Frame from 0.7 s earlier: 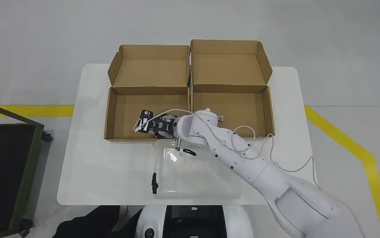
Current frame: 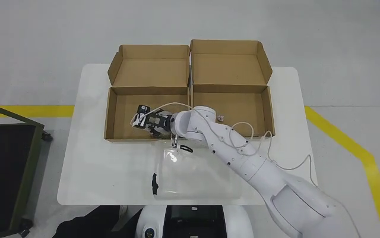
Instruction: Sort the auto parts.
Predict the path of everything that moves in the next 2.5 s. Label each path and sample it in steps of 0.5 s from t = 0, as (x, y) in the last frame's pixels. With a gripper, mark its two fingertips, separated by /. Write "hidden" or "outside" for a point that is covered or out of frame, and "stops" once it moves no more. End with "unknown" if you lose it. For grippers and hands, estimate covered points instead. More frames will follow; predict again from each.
robot's right gripper: (143, 129)/(148, 113) (142, 126)/(153, 98) (187, 120)/(219, 85) (233, 128)/(271, 105) (258, 139)/(298, 122) (260, 141)/(301, 124)

